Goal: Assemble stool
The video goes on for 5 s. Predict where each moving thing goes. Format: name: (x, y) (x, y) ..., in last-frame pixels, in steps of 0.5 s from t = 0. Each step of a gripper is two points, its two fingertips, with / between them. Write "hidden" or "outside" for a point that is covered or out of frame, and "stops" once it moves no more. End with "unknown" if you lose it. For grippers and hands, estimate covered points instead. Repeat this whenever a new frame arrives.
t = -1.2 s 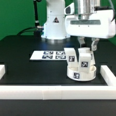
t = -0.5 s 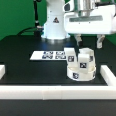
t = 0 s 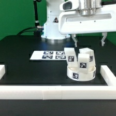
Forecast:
round white stool seat: (81, 73) (81, 73) (81, 73) (81, 73) (81, 73) (82, 73) (82, 73) (83, 74) (86, 73) (84, 73) (83, 73)
white tagged stool leg: (88, 57) (88, 57) (88, 57) (88, 57) (88, 57) (88, 57) (88, 58) (90, 59) (94, 59) stops
white tagged stool leg: (71, 58) (71, 58) (71, 58) (71, 58) (71, 58) (71, 58) (72, 58) (74, 57) (77, 57) (77, 57) (76, 57)
white tagged stool leg: (83, 63) (83, 63) (83, 63) (83, 63) (83, 63) (83, 63) (83, 64) (81, 64) (83, 63) (80, 62) (77, 62)
gripper: (80, 46)/(99, 46) (85, 48)/(101, 46) (86, 49)/(96, 46) (93, 50)/(90, 47) (94, 51)/(84, 47) (93, 54)/(82, 49) (89, 53)/(85, 50) (88, 52)/(89, 51) (90, 51)/(97, 51) (90, 51)/(99, 51) (89, 51)/(98, 52)

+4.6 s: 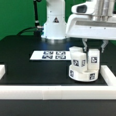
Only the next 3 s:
round white stool seat: (84, 73) (83, 73) (80, 71) (79, 69) (85, 67) (88, 67) (88, 67)
white tagged stool leg: (94, 59) (94, 60) (93, 59) (90, 59) (94, 58) (96, 58) (96, 58)
white tagged stool leg: (76, 57) (76, 57) (76, 56) (80, 54) (89, 53) (93, 52) (93, 52)
white tagged stool leg: (79, 62) (77, 62) (73, 60) (70, 56) (75, 55) (78, 55) (78, 55)
gripper: (89, 51)/(99, 51) (91, 51)/(99, 52) (94, 50)/(100, 52) (94, 51)/(93, 52) (101, 50)/(96, 52) (103, 47)/(94, 51) (104, 41)/(95, 45)

